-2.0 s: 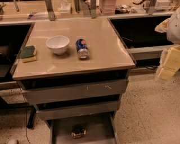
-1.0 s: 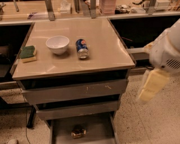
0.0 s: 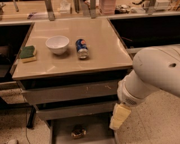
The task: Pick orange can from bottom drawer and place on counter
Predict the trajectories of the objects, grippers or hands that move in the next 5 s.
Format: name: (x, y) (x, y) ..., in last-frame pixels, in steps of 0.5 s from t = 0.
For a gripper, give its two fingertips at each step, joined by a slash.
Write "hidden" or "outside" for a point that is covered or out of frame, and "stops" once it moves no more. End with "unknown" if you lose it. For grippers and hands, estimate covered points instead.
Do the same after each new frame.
robot gripper: (113, 129)/(118, 83) (104, 133)/(110, 90) (91, 138)/(96, 100) (87, 142)/(91, 107) (85, 143)/(90, 109) (81, 143)/(85, 116) (80, 143)/(84, 120) (80, 143)/(83, 122) (81, 143)/(83, 121) (83, 143)/(83, 121) (84, 143)/(83, 121)

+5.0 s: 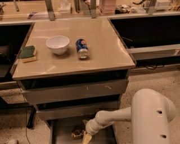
orange can: (79, 133) (79, 133) (79, 133) (79, 133) (79, 133) (78, 134) (76, 136) (77, 136) (77, 136) (83, 134) (87, 136)
robot gripper: (84, 143)/(83, 121) (82, 143)/(79, 122) (80, 143)/(76, 125) (81, 143)/(77, 125) (82, 143)/(78, 124) (82, 143)/(79, 126) (78, 143)/(79, 130) (79, 142)/(79, 130) (79, 141)/(80, 130) (84, 140)/(86, 129) (89, 143)/(91, 131)

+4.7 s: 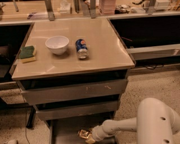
orange can: (85, 134) (89, 136) (92, 136) (96, 134) (98, 132) (100, 130) (102, 128) (103, 126) (106, 120) (110, 113) (112, 103)
robot gripper: (86, 141)/(89, 130) (90, 143)/(92, 132) (94, 143)/(96, 131) (98, 142)/(99, 129) (100, 140)/(101, 127) (101, 139)/(103, 125) (104, 137)/(106, 122) (106, 135)/(107, 120) (108, 130)/(110, 114) (112, 123)/(114, 106) (115, 115)/(117, 96)

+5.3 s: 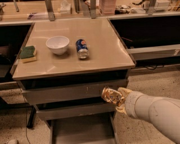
orange can: (113, 97) (112, 92) (113, 87) (116, 70) (116, 55) (113, 45) (110, 38) (106, 38) (102, 40) (101, 41) (100, 43)
robot gripper: (116, 109)/(119, 89) (116, 104)/(118, 84) (116, 99)/(118, 78) (119, 82)/(123, 62) (119, 67)/(123, 46) (116, 56)/(119, 37) (113, 49)/(116, 30) (110, 48)/(112, 30) (106, 49)/(108, 31) (104, 50)/(106, 33) (104, 51)/(104, 34)

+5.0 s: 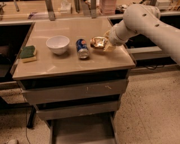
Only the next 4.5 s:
orange can: (100, 43) (100, 45) (100, 46) (100, 45) (101, 45) (102, 45) (100, 47) stops
robot gripper: (104, 51)/(104, 34) (103, 53)/(104, 37) (103, 54)/(104, 37) (103, 55)/(104, 37) (104, 57)/(104, 34) (105, 60)/(105, 31) (105, 61)/(105, 30) (105, 61)/(105, 29) (107, 57)/(106, 23) (110, 53)/(108, 18)

